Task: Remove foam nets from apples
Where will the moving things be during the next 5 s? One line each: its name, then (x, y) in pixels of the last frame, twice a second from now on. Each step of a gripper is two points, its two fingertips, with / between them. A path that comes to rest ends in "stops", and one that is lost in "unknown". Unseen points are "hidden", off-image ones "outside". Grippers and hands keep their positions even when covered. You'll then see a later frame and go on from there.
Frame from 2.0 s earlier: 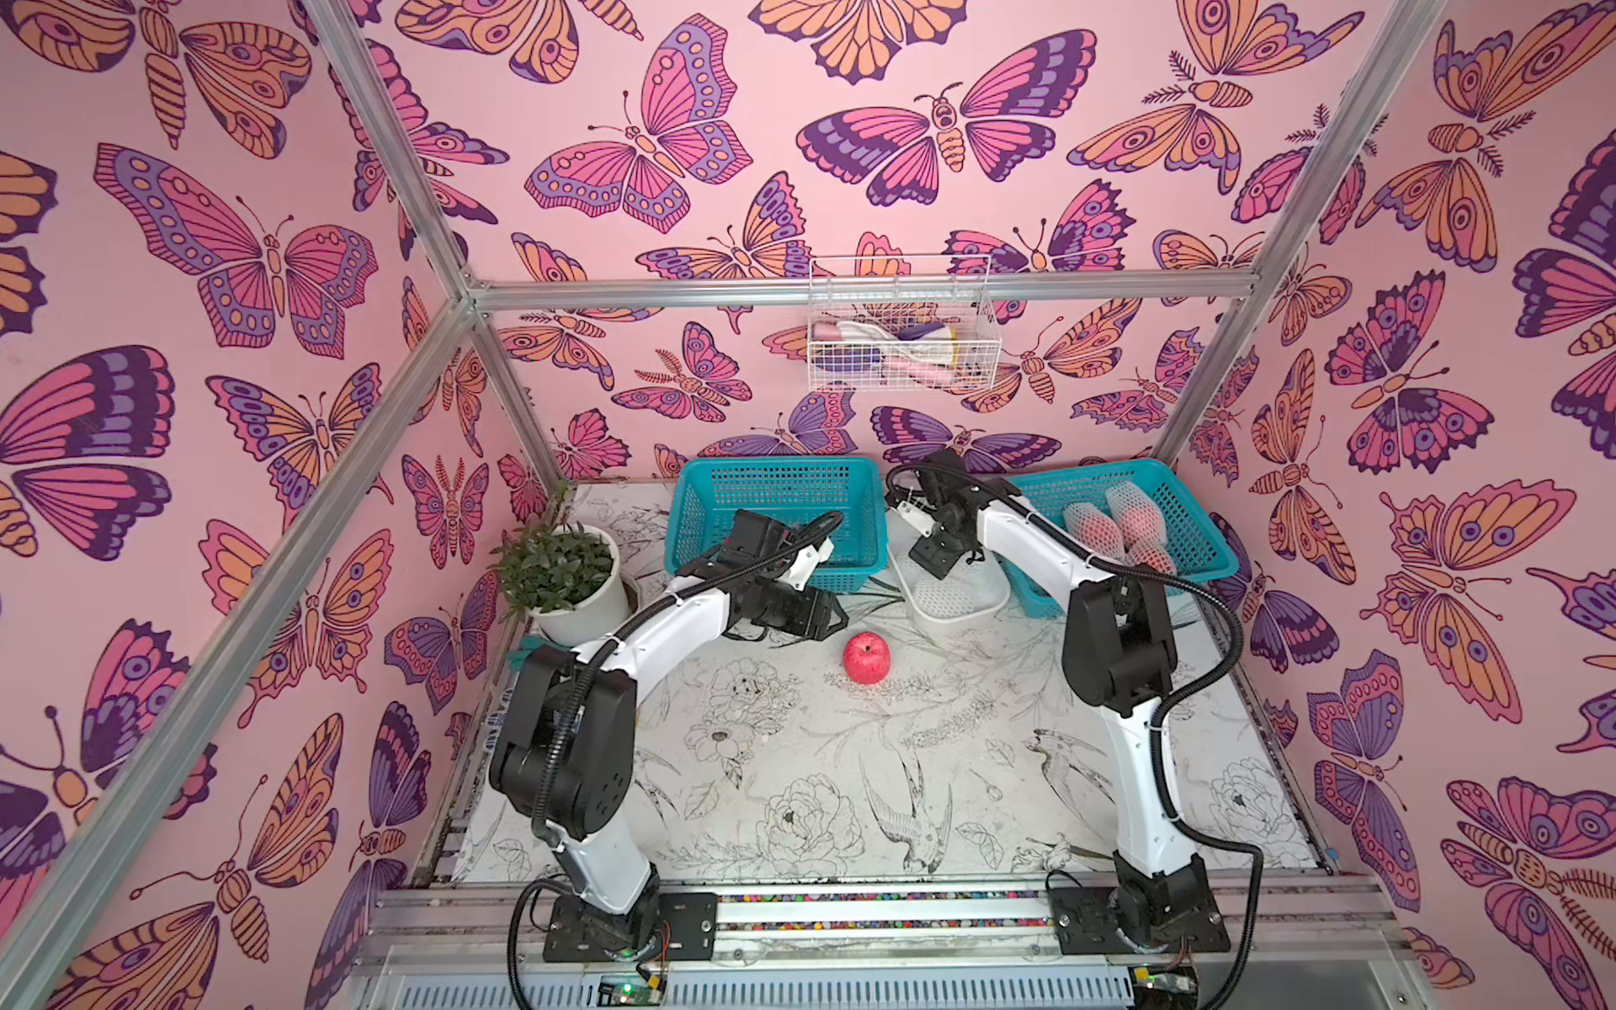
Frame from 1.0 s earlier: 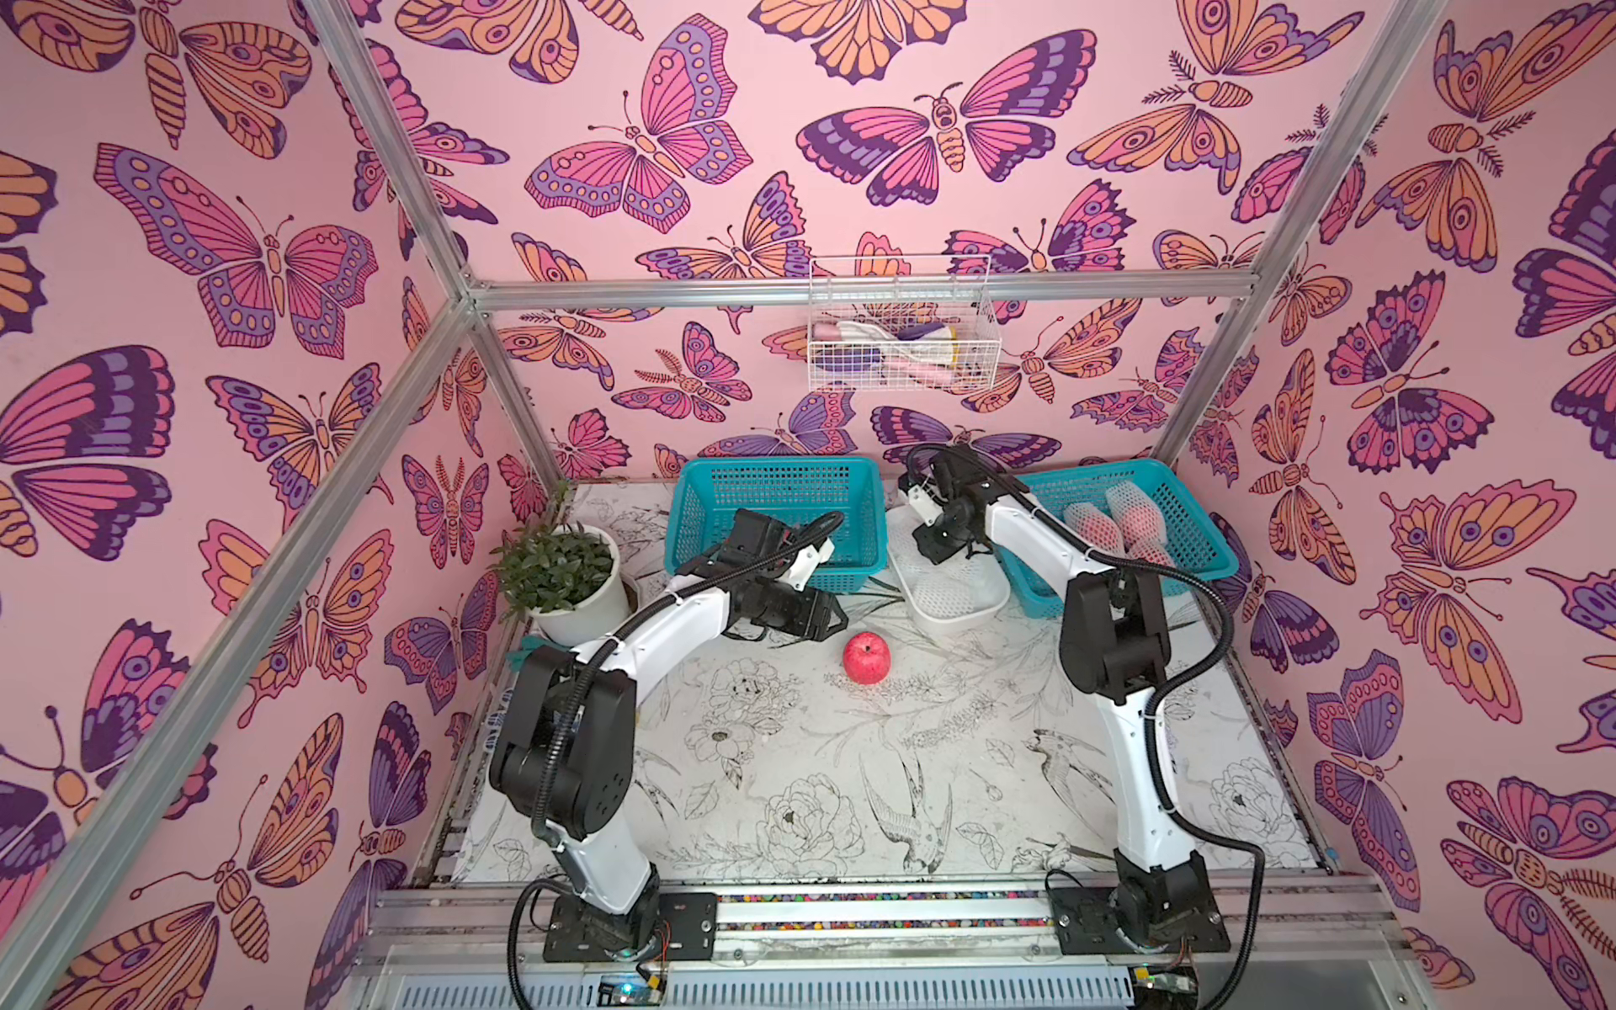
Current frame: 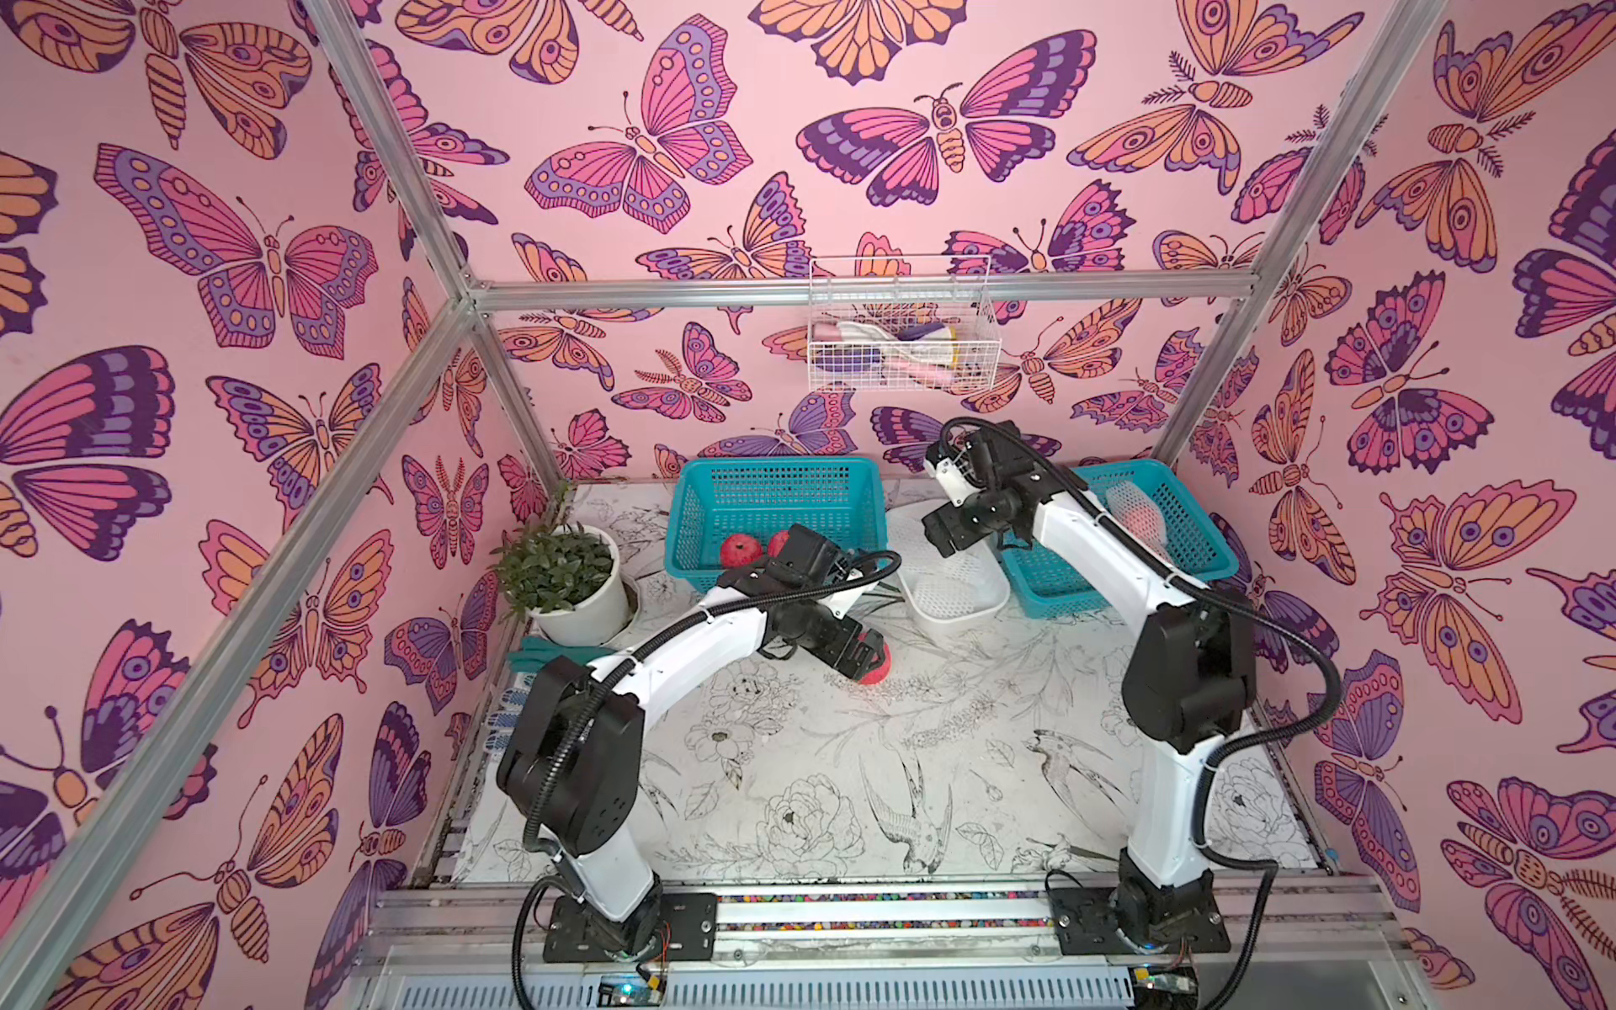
red apple: (866, 656) (866, 658) (866, 659) hidden hidden hidden hidden hidden hidden hidden (828, 555)
robot's left gripper: (834, 631)/(881, 662) (840, 634)/(885, 668) (847, 634)/(888, 668) (855, 645)/(885, 672) (848, 626)/(879, 653) (823, 518)/(858, 536) (819, 544)/(851, 560) (816, 552)/(847, 568) (810, 537)/(856, 561) (795, 511)/(849, 537) (791, 586)/(846, 606)
robot's right gripper: (928, 531)/(971, 504) (980, 560)/(1035, 532) (988, 567)/(1044, 541) (985, 572)/(1039, 546) (989, 574)/(1045, 548) (993, 574)/(1051, 550) (993, 569)/(1051, 546) (989, 570)/(1046, 548) (1000, 569)/(1058, 549) (1055, 529)/(1121, 514) (1065, 522)/(1124, 507)

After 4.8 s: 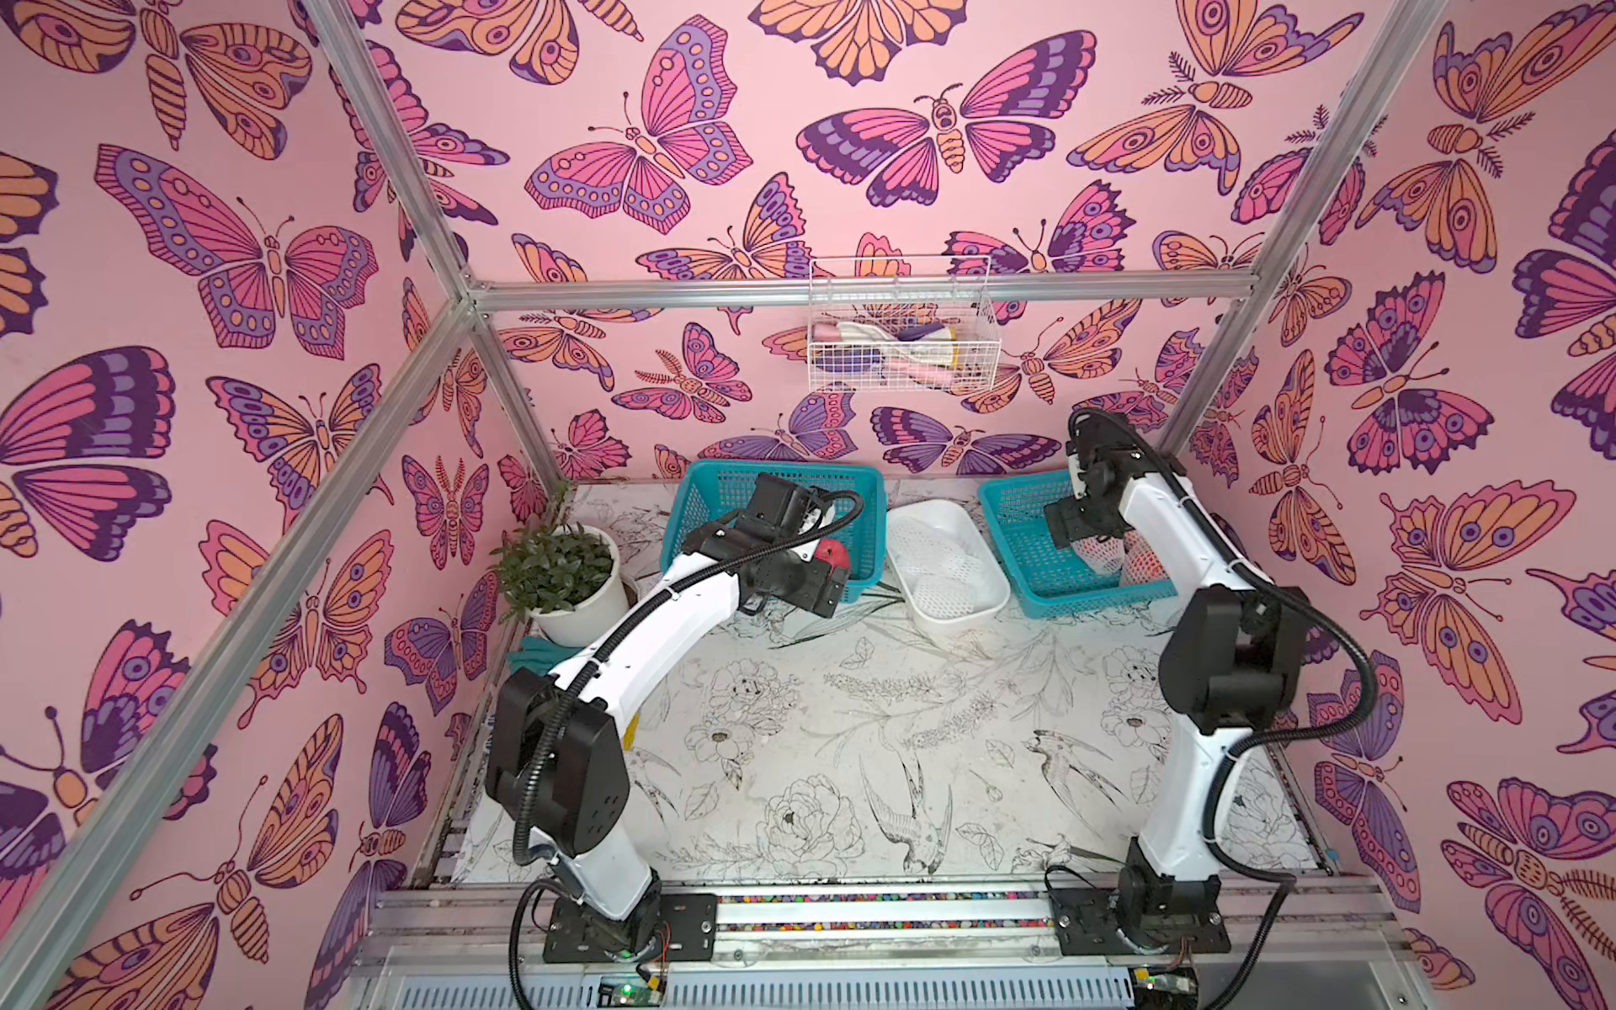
red apple: (1101, 543) (1100, 543) (1099, 543) (1096, 543) (1089, 543) (1079, 533) (1070, 516) (1041, 532) (972, 592) (960, 598) (952, 606)
white foam net: (1098, 540) (1097, 541) (1096, 542) (1093, 542) (1087, 541) (1077, 530) (1067, 511) (1039, 527) (969, 584) (956, 590) (949, 598)
robot's left gripper: (785, 569)/(841, 591) (811, 578)/(864, 600) (830, 566)/(881, 590) (831, 567)/(882, 591) (831, 568)/(882, 592) (832, 572)/(882, 596) (839, 565)/(890, 586) (863, 561)/(914, 579) (877, 570)/(928, 589) (899, 590)/(940, 607) (906, 588)/(939, 602)
robot's right gripper: (1066, 529)/(1127, 514) (1067, 527)/(1125, 513) (1069, 545)/(1124, 531) (1073, 541)/(1111, 532) (1064, 541)/(1100, 533) (1054, 540)/(1089, 532) (1056, 535)/(1093, 527) (1033, 551)/(1069, 537) (958, 616)/(986, 590) (943, 618)/(971, 590) (936, 626)/(963, 598)

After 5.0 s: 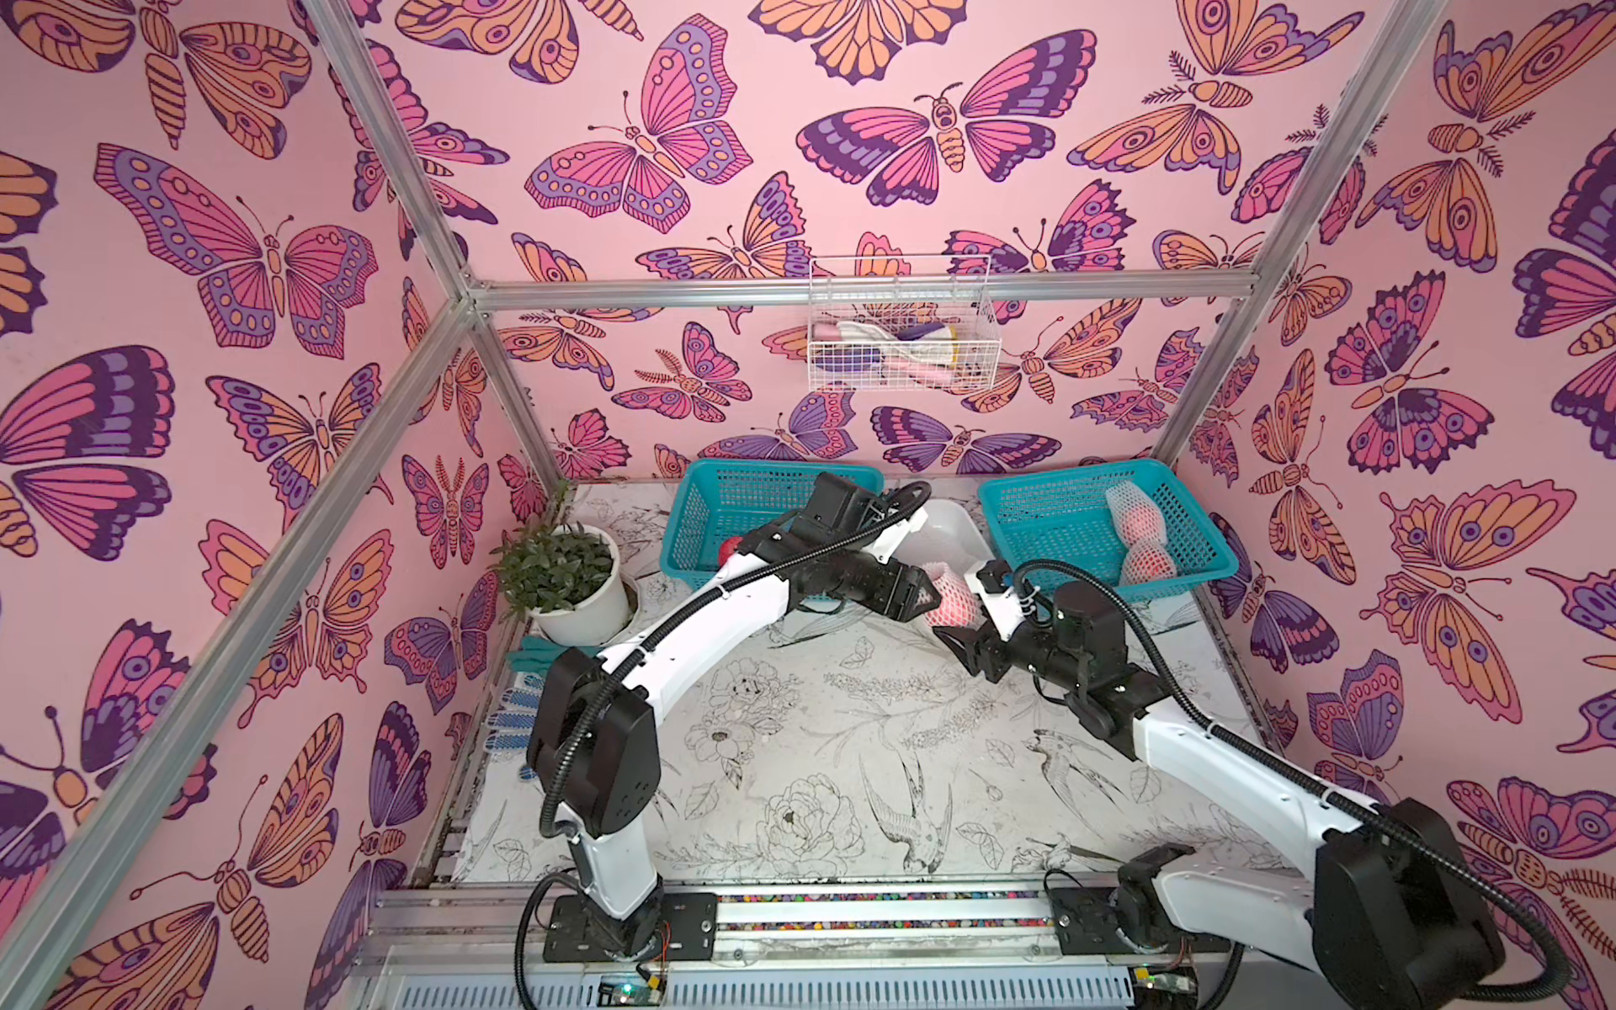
red apple: (952, 606) (947, 611) (939, 616) (927, 646) (901, 681) (891, 693) stops
white foam net: (949, 598) (944, 603) (939, 606) (927, 636) (903, 672) stops
robot's left gripper: (906, 588)/(939, 602) (911, 591)/(937, 602) (926, 599)/(927, 599) (911, 632)/(912, 633) (901, 656)/(902, 656) (892, 674)/(893, 675) (893, 670)/(894, 671) stops
robot's right gripper: (936, 626)/(963, 598) (934, 630)/(961, 603) (929, 635)/(955, 607) (912, 667)/(939, 634) (903, 688)/(935, 644) (903, 703)/(933, 658) (884, 688)/(907, 646) (886, 683)/(898, 662) (888, 673)/(890, 670) (885, 679)/(900, 652) (899, 697)/(925, 651)

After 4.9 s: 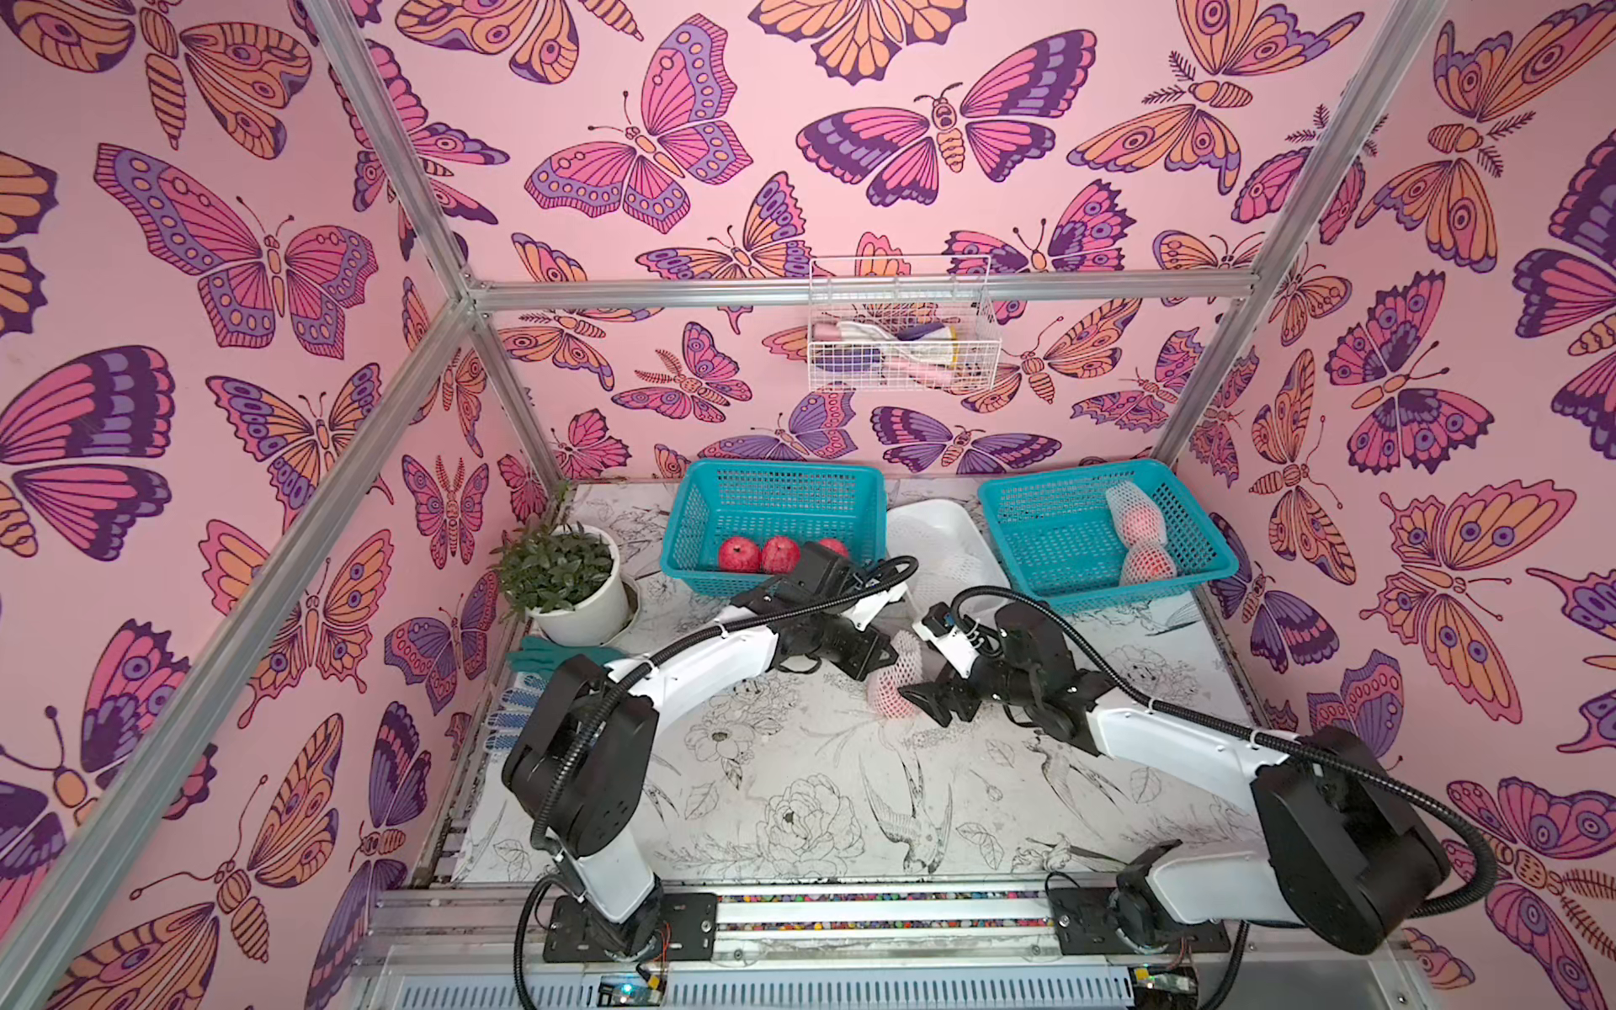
white foam net: (894, 679) (893, 679) (892, 679) (893, 676) (897, 667) (927, 626) (937, 563) (939, 532) (941, 536) (943, 548) (944, 562)
robot's left gripper: (894, 658)/(895, 659) (894, 658)/(895, 659) (894, 658)/(895, 659) (894, 656)/(895, 657) (891, 645)/(895, 647) (850, 579)/(903, 611) (832, 582)/(886, 614) (816, 592)/(869, 618) stops
robot's right gripper: (899, 689)/(926, 645) (887, 706)/(912, 660) (883, 690)/(899, 661) (885, 672)/(891, 662) (891, 653)/(891, 653) (928, 627)/(928, 626) (968, 541)/(969, 540) (969, 518)/(970, 518) (956, 526)/(956, 526) (951, 536)/(954, 534) (938, 554)/(954, 546)

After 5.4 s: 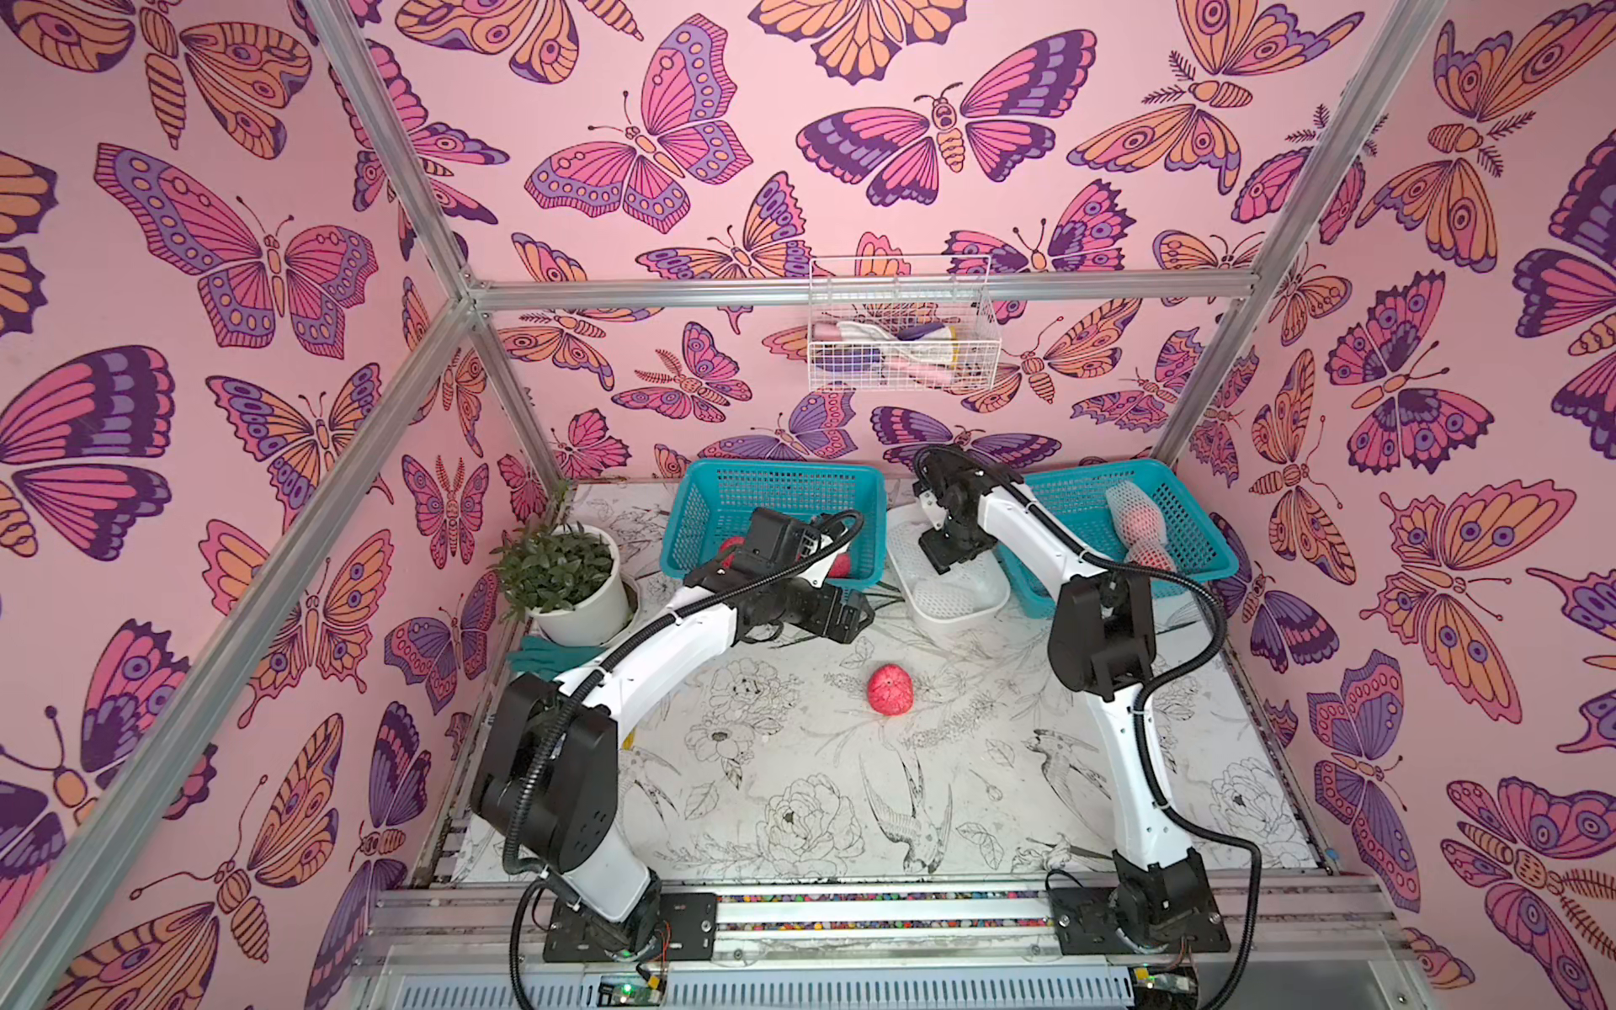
robot's left gripper: (821, 598)/(871, 617) (820, 597)/(871, 616) (820, 597)/(871, 615) (821, 597)/(872, 616) (831, 609)/(882, 630) (840, 625)/(890, 656) (840, 635)/(889, 668) (855, 658)/(899, 699) (865, 668)/(903, 712) stops
robot's right gripper: (935, 561)/(965, 545) (929, 549)/(966, 528) (944, 533)/(976, 517) (931, 554)/(960, 543) (931, 563)/(967, 554) (936, 536)/(980, 524) (932, 546)/(974, 534) (963, 540)/(1013, 524) (1003, 565)/(1059, 550) stops

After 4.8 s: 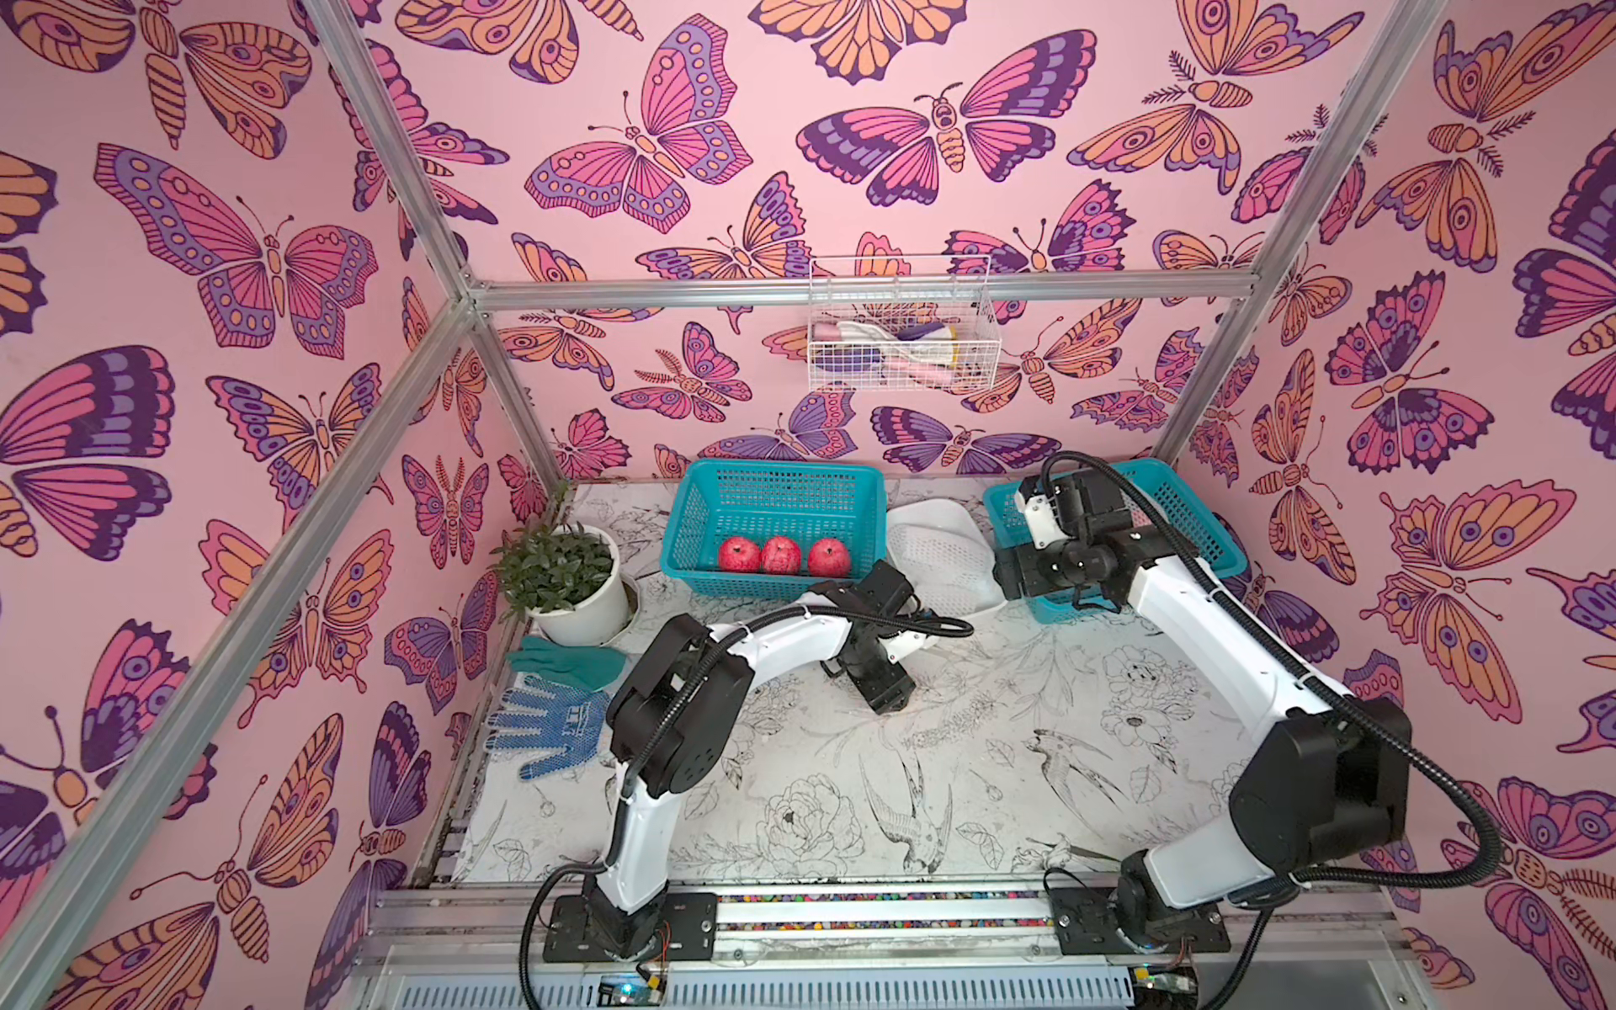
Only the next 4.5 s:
robot's left gripper: (877, 675)/(901, 706) (860, 607)/(888, 637) (798, 532)/(831, 547) (787, 556)/(819, 571) (785, 577)/(817, 591) (783, 575)/(821, 591) (782, 555)/(823, 572) (768, 568)/(813, 586) (792, 574)/(838, 591) (817, 557)/(859, 577)
robot's right gripper: (996, 570)/(1051, 557) (995, 572)/(1050, 559) (988, 569)/(1041, 557) (976, 570)/(1028, 559) (976, 566)/(1027, 554) (975, 570)/(1026, 559) (973, 575)/(1023, 562) (1042, 544)/(1100, 536) (1092, 508)/(1151, 509) (1105, 504)/(1166, 504)

